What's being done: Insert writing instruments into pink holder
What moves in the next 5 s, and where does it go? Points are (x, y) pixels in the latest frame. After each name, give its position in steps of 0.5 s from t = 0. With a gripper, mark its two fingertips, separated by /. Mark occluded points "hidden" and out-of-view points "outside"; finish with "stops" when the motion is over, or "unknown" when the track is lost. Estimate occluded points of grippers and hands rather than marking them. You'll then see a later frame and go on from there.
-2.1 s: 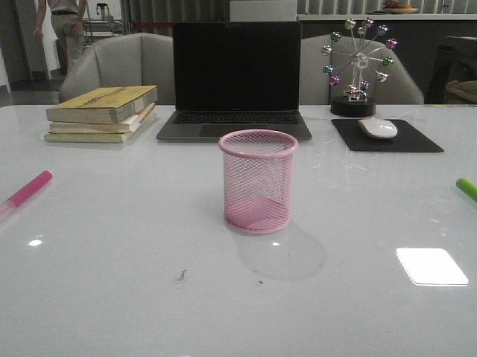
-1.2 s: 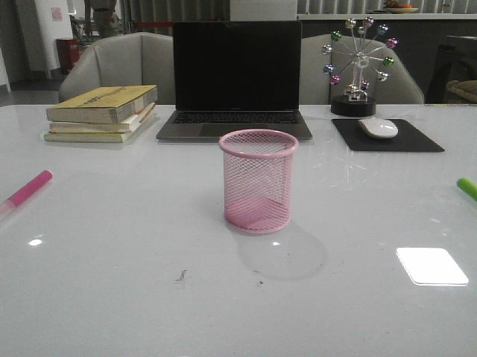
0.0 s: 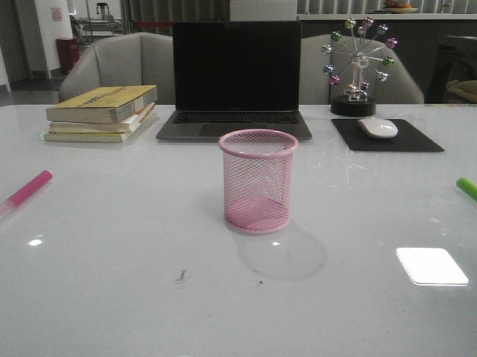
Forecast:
green marker pen: (470, 190) (470, 190) (470, 190) (470, 190) (471, 191) (418, 121) (336, 58) (272, 125) (256, 163) (255, 168) (255, 168)
robot's right gripper: outside outside outside (455, 184)/outside (462, 193)/outside (422, 97)/(443, 98) outside (244, 92)/(265, 90) (238, 39)/(273, 40) (362, 80)/(396, 77) (444, 134)/(476, 127)

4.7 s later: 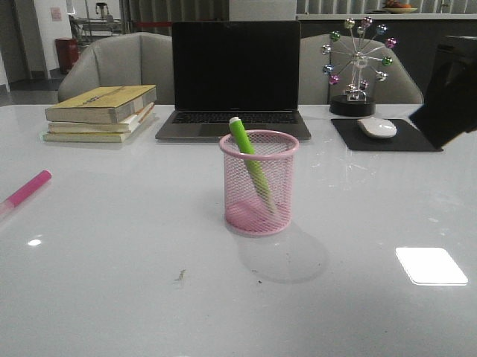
pink marker pen: (24, 193) (24, 193) (24, 193) (24, 193) (24, 193) (18, 195) (27, 131) (128, 77) (275, 55) (269, 137) (264, 168)
robot's left gripper: outside outside (17, 160)/(50, 160) (29, 176)/(61, 176) (28, 181)/(60, 181) (34, 186)/(52, 186) (39, 132)/(53, 132) outside outside (283, 72)/(312, 74) (271, 33)/(310, 37)
robot's right gripper: (426, 127)/(457, 120) (444, 135)/outside stops

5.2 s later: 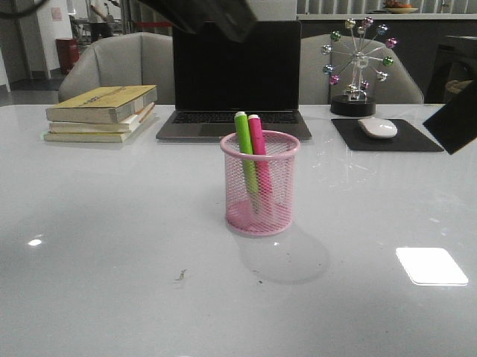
robot's left gripper: (207, 23)/(244, 25) outside outside outside outside stops
robot's right gripper: (445, 135)/outside (445, 135)/outside (460, 133)/(472, 128) (459, 132)/(471, 126) (459, 132)/(471, 126) (459, 132)/(471, 126) (460, 132)/(472, 127) (460, 133)/(472, 128) (462, 132)/(473, 126) outside outside

